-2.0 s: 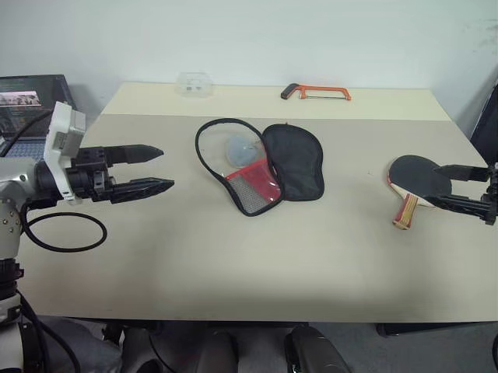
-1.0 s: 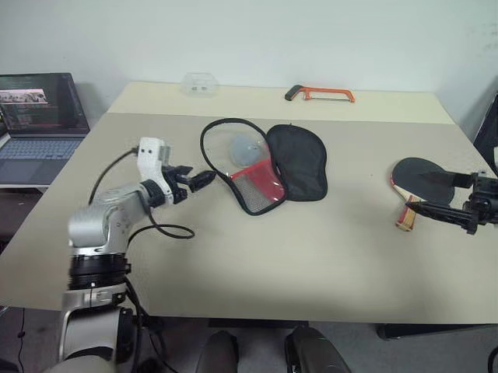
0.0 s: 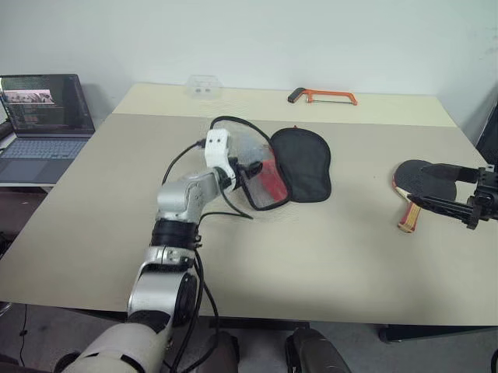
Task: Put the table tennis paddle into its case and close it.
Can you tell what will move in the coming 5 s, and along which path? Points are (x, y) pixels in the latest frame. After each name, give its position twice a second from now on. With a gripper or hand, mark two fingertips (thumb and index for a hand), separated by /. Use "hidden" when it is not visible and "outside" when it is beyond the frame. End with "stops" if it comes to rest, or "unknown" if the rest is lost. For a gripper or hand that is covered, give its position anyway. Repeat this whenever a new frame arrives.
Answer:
table tennis paddle: (423, 190) (426, 190) (428, 192) (427, 191) (426, 191) (425, 191) (426, 190) (429, 190) (420, 186) (416, 181) (402, 147)
black and red paddle case: (274, 164) (293, 161) (306, 159) (308, 164) (296, 162) (288, 162) (286, 161) (288, 161) (279, 161) (282, 162) (274, 160)
blue plush keychain: (251, 153) (254, 153) (256, 152) hidden (255, 153) (254, 153) (254, 152) (256, 151) (247, 151) (250, 153) (241, 149)
left gripper: (245, 166)/(262, 165) (273, 159)/(278, 160) (293, 159)/(297, 161) (291, 164)/(296, 165) (264, 160)/(268, 163) (252, 159)/(267, 166) (239, 149)/(255, 167) (230, 143)/(241, 174) (223, 144)/(237, 175) (222, 143)/(235, 174) (219, 141)/(233, 173)
right gripper: (420, 169)/(407, 197) (420, 163)/(405, 193) (420, 170)/(405, 198) (425, 169)/(410, 198) (422, 169)/(407, 197) (422, 166)/(406, 192) (432, 161)/(408, 183) (433, 158)/(411, 190) (420, 189)/(395, 197) (409, 189)/(400, 190) (397, 159)/(388, 160)

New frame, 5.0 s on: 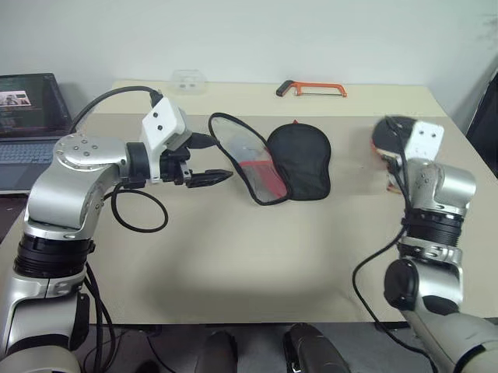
table tennis paddle: (402, 147) (310, 134) (296, 146) (297, 148) (301, 151) (301, 153) (306, 153) (311, 153) (313, 153) (314, 154) (308, 153)
black and red paddle case: (274, 160) (277, 159) (272, 159) (272, 159) (272, 159) (273, 159) (278, 160) (283, 161) (285, 161) (286, 161) (282, 160)
blue plush keychain: (241, 149) (245, 148) (241, 148) (241, 148) (241, 148) (242, 149) (246, 149) (250, 150) (252, 151) (254, 152) hidden
left gripper: (219, 141)/(233, 173) (195, 157)/(209, 185) (196, 163)/(210, 191) (194, 165)/(207, 193) (192, 165)/(206, 193) (192, 165)/(205, 192) (192, 165)/(206, 190) (193, 165)/(206, 188) (222, 163)/(231, 177) (260, 162)/(264, 165) (303, 140)/(307, 143)
right gripper: (397, 159)/(388, 160) (321, 155)/(313, 158) (308, 164)/(300, 166) (310, 167)/(302, 169) (313, 169)/(303, 172) (321, 172)/(306, 176) (346, 167)/(332, 183) (372, 163)/(358, 191) (409, 165)/(395, 195) (437, 171)/(418, 198) (442, 172)/(420, 201)

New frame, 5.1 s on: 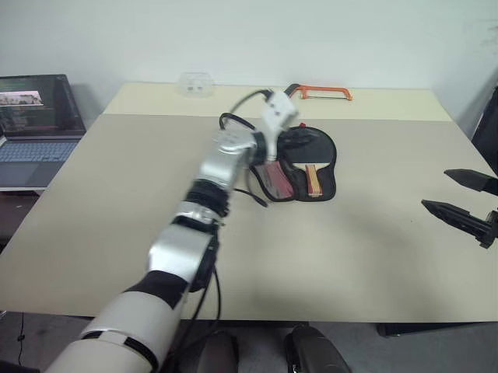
black and red paddle case: (281, 160) (288, 163) (288, 162) (308, 160) (313, 162) (313, 162) (311, 162) (304, 161) (298, 161) (299, 162) (300, 168)
blue plush keychain: hidden (255, 154) (255, 154) (257, 154) (257, 154) (257, 154) (255, 154) (248, 154) (243, 155) (245, 155) (247, 155)
left gripper: (311, 136)/(315, 139) (221, 171)/(224, 174) (255, 168)/(258, 171) (303, 159)/(307, 162) (296, 166)/(302, 175) (258, 174)/(268, 193) (232, 176)/(246, 201) (224, 179)/(239, 204) (217, 182)/(233, 206) (219, 181)/(235, 205) (221, 180)/(236, 205)
right gripper: (444, 172)/(421, 201) (427, 170)/(406, 198) (427, 168)/(406, 195) (431, 170)/(409, 197) (410, 175)/(393, 194) (371, 181)/(362, 187) (344, 186)/(340, 183) (328, 185)/(325, 180) (313, 183)/(310, 177) (313, 181)/(310, 175) (314, 185)/(311, 181)

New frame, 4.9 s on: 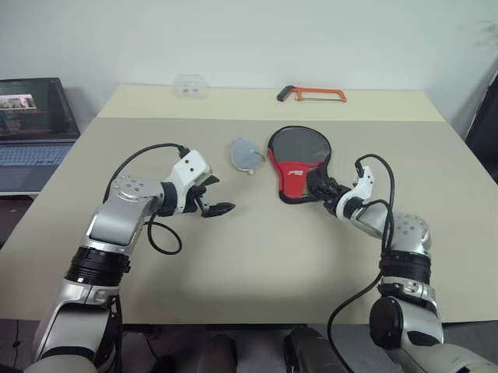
table tennis paddle: (300, 155) (304, 181) (308, 206) (305, 227) (302, 240) (299, 241) (300, 242) (297, 242) (303, 242) stops
black and red paddle case: (300, 162) (303, 189) (307, 215) (304, 238) (301, 251) (299, 253) (300, 254) (297, 253) (304, 254) stops
blue plush keychain: (246, 155) (252, 155) (258, 155) (251, 171) (247, 180) (247, 180) (247, 180) (241, 179) (248, 174) stops
left gripper: (220, 180)/(236, 205) (225, 179)/(239, 204) (230, 178)/(243, 204) (232, 178)/(245, 205) (233, 179)/(246, 205) (232, 180)/(244, 206) (232, 177)/(244, 203) (230, 165)/(244, 190) (233, 155)/(249, 180) (247, 162)/(258, 186) (249, 167)/(258, 186)
right gripper: (313, 179)/(310, 174) (317, 212)/(314, 206) (322, 245)/(319, 239) (321, 265)/(318, 257) (320, 277)/(317, 268) (318, 276)/(314, 267) (362, 274)/(348, 287) (371, 178)/(351, 207) (307, 195)/(284, 215) (295, 207)/(272, 222) (294, 205)/(271, 219)

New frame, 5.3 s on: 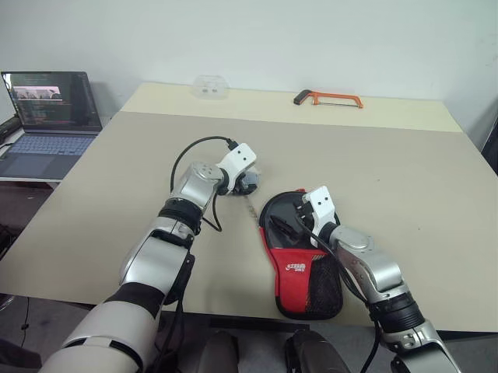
blue plush keychain: (245, 178) (261, 174) (282, 172) (296, 171) (300, 165) (290, 163) (273, 165) (261, 166) stops
left gripper: (251, 171)/(258, 186) (265, 171)/(270, 181) (285, 172)/(287, 179) (302, 173)/(301, 180) (308, 170)/(306, 177) (299, 169)/(296, 176) (281, 170)/(279, 178) (267, 168)/(266, 177) (262, 166)/(263, 178) (256, 161)/(262, 183) (245, 143)/(253, 173)
right gripper: (293, 204)/(270, 217) (295, 203)/(272, 215) (295, 202)/(272, 214) (289, 207)/(269, 225) (284, 212)/(266, 233) (283, 213)/(264, 234) (290, 212)/(270, 233) (304, 199)/(284, 217) (307, 197)/(287, 210) (334, 195)/(311, 203) (336, 200)/(313, 204)
human hand on the left: outside outside outside outside (23, 166)/(28, 122) (9, 171)/(21, 135) outside outside outside outside outside

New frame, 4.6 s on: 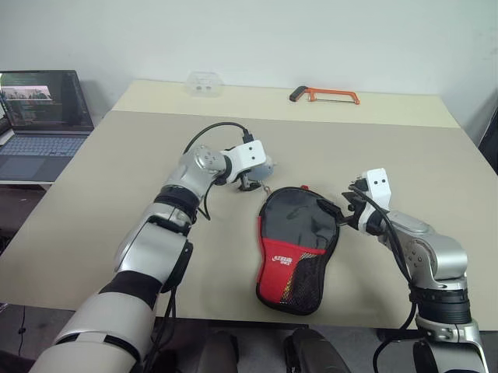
table tennis paddle: (299, 237) (299, 237) (294, 236) (290, 238) (283, 245) (279, 249) (279, 249) (280, 249) stops
black and red paddle case: (296, 249) (296, 249) (292, 247) (288, 250) (282, 258) (279, 263) (279, 263) (281, 263) stops
blue plush keychain: (258, 167) (261, 165) (266, 156) (264, 158) (263, 168) (263, 173) (265, 173) (268, 175) (271, 181) (273, 183) (277, 183)
left gripper: (255, 159)/(261, 184) (243, 139)/(251, 170) (214, 151)/(221, 184) (206, 151)/(213, 185) (204, 146)/(213, 179) (208, 140)/(219, 174) (234, 136)/(244, 168) (268, 147)/(275, 177) (274, 163)/(277, 191) (277, 173)/(278, 194) (279, 179)/(280, 189)
right gripper: (342, 194)/(317, 200) (335, 201)/(312, 205) (324, 201)/(319, 204) (317, 199)/(312, 203) (312, 198)/(303, 205) (306, 191)/(290, 206) (284, 184)/(266, 208) (270, 210)/(251, 230) (270, 211)/(251, 231) (270, 215)/(251, 234) (269, 217)/(251, 236)

